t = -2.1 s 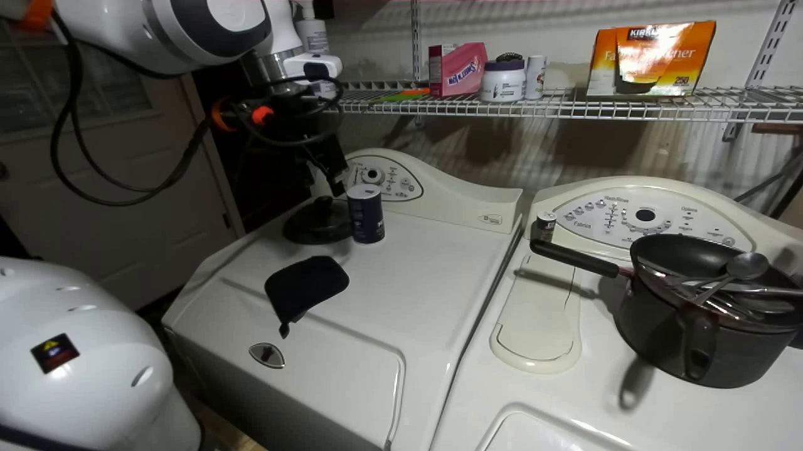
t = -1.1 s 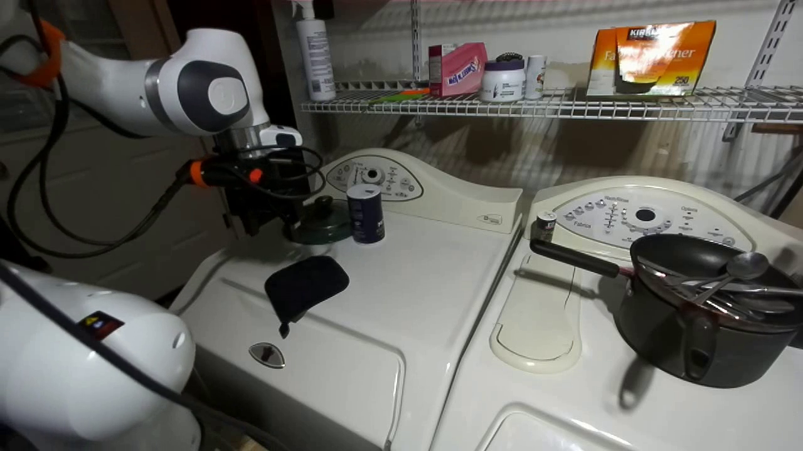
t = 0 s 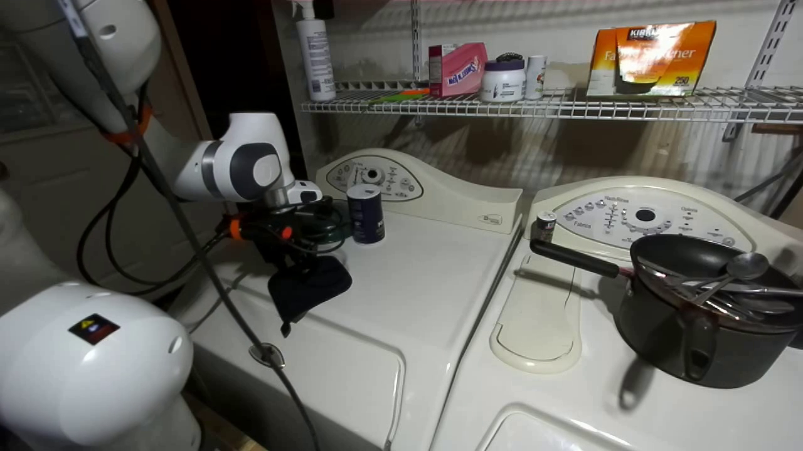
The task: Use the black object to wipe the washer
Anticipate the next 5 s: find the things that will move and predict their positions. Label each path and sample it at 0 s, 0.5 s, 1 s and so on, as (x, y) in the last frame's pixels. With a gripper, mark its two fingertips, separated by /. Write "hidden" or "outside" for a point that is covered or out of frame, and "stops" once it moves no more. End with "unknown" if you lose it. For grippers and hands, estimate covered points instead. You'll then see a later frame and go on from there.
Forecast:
black pot holder: (309, 287) (314, 284) (340, 265) (383, 240) (405, 236) (412, 234) (428, 232) (432, 235) (452, 238) (477, 248) (497, 260)
gripper: (306, 279)/(287, 277) (303, 276)/(299, 275) (328, 251)/(324, 250) (375, 226)/(371, 225) (395, 225)/(391, 225) (400, 222)/(397, 222) (419, 222)/(416, 222) (419, 232)/(416, 231) (440, 233)/(437, 232) (470, 244)/(467, 243) (495, 256)/(493, 255)

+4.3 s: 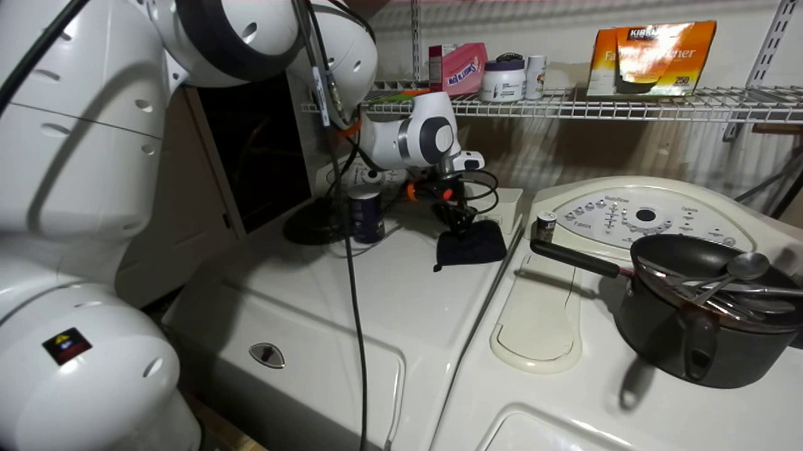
black pot holder: (470, 244) (491, 256) (504, 263) (475, 247) (452, 238) (448, 246) (444, 255) (468, 266) (503, 277) (513, 280) (483, 266)
gripper: (461, 240)/(458, 239) (488, 253)/(485, 252) (504, 259)/(501, 258) (485, 243)/(482, 241) (423, 222)/(420, 221) (388, 247)/(384, 247) (413, 250)/(409, 249) (459, 261)/(455, 260) (494, 270)/(491, 269) (512, 274)/(509, 272) (499, 240)/(496, 239)

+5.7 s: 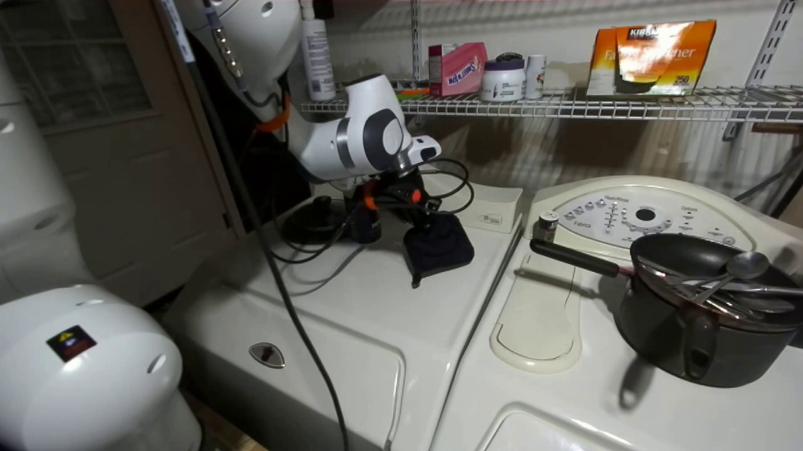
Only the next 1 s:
black pot holder: (438, 244) (427, 258) (417, 271)
gripper: (427, 234)/(423, 234) (398, 259)/(394, 259) (410, 258)/(392, 256)

